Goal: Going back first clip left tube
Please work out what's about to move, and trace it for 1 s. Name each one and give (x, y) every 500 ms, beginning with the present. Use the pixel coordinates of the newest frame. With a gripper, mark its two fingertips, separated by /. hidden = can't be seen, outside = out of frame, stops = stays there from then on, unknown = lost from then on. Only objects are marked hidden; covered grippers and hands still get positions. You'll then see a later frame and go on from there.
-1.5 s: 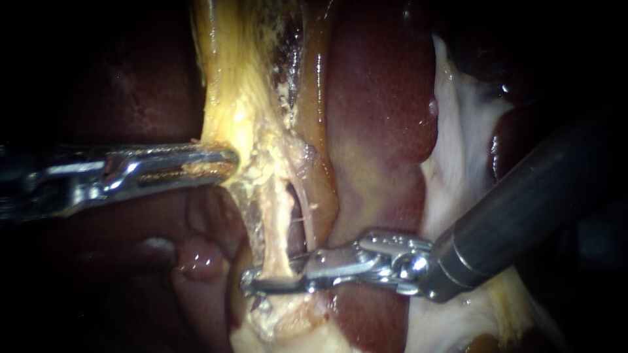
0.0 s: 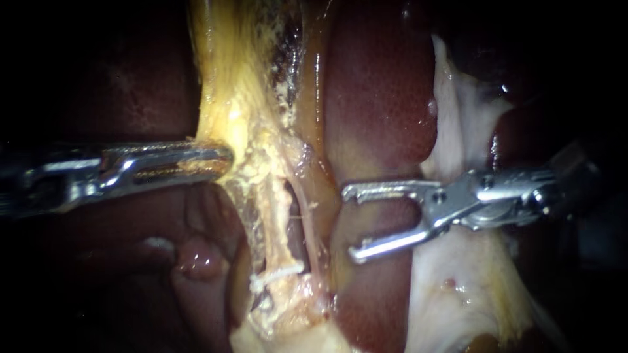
yellow gallbladder with tubes: (248, 116) (252, 116) (272, 113)
left gripper: (233, 154)/(229, 167) (237, 154)/(234, 167) (262, 146)/(258, 159)
right gripper: (343, 191)/(351, 256) (364, 163)/(373, 232) (364, 165)/(373, 235)

